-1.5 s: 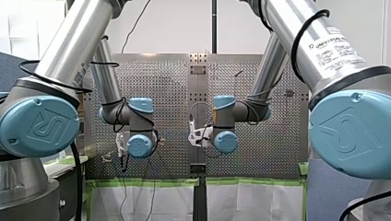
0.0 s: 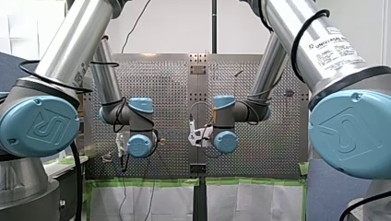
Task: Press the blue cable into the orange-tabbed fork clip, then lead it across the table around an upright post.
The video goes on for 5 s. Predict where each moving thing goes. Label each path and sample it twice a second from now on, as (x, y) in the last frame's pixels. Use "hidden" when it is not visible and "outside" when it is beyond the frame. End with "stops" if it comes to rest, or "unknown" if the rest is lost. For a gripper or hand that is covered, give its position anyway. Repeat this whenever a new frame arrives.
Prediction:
robot's right gripper: (210, 130) (210, 130) (210, 130) (210, 130) (210, 130) (209, 137) (210, 152) (210, 152) (210, 153) (205, 136) (207, 125)

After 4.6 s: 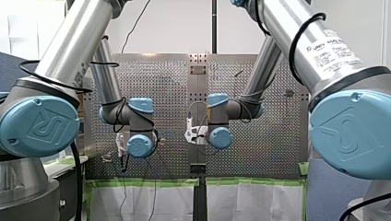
blue cable: (155, 181) (154, 180) (152, 179) (144, 174) (139, 165) (137, 165) (136, 169) (142, 172) (146, 175) (143, 181) (140, 185)
robot's left gripper: (153, 135) (153, 135) (153, 135) (144, 134) (141, 123) (141, 122) (139, 130) (141, 134) (141, 139) (141, 150) (141, 162)
robot's right gripper: (206, 132) (208, 125) (209, 125) (209, 126) (209, 126) (206, 134) (208, 144) (208, 145) (208, 144) (206, 155) (204, 162)

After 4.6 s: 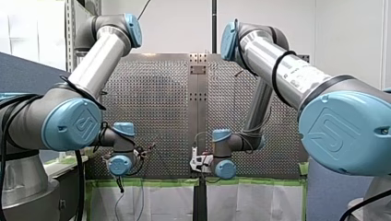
robot's left gripper: (141, 152) (140, 165) (140, 162) (139, 158) (139, 152) stops
robot's right gripper: (206, 158) (204, 161) (202, 157) (201, 155) (200, 153) (200, 154) (200, 155) (201, 155) (203, 154) (205, 153) (208, 159)

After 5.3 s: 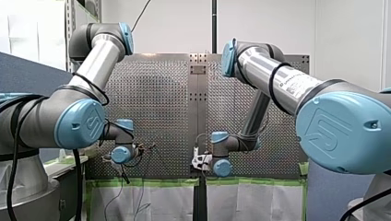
blue cable: (143, 177) (143, 174) (144, 172) (141, 172) (137, 174) (142, 174) (147, 175) (150, 175) (152, 175) stops
robot's left gripper: (140, 149) (142, 146) (142, 144) (137, 143) (134, 149) (137, 160) (140, 152) (143, 145) (145, 145) (145, 154) (144, 154)
robot's right gripper: (208, 157) (212, 151) (214, 150) stops

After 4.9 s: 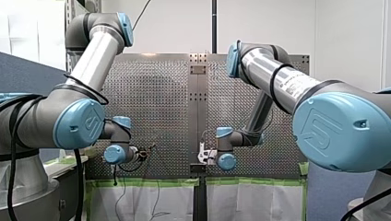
robot's left gripper: (145, 154) (144, 155) (149, 158) (158, 153) (168, 153) (165, 156) (166, 157) (168, 147) (168, 150) (168, 151) (165, 150)

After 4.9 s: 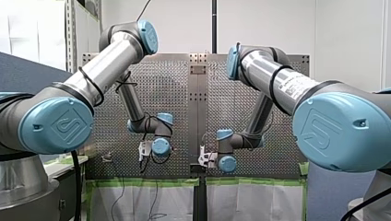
blue cable: (155, 177) (154, 177) (156, 174) (154, 167) (153, 160) (153, 150) (154, 140) (157, 134) (159, 127) (162, 121) (170, 118)
robot's left gripper: (166, 150) (167, 149) (170, 143) (173, 133) (173, 119) (171, 105) (171, 85) (171, 57) (178, 56) (183, 49) (194, 57)
robot's right gripper: (214, 156) (214, 156) (216, 152) (215, 139) (211, 126) (210, 111) (209, 88) (212, 65) (225, 47) (237, 33) (253, 36)

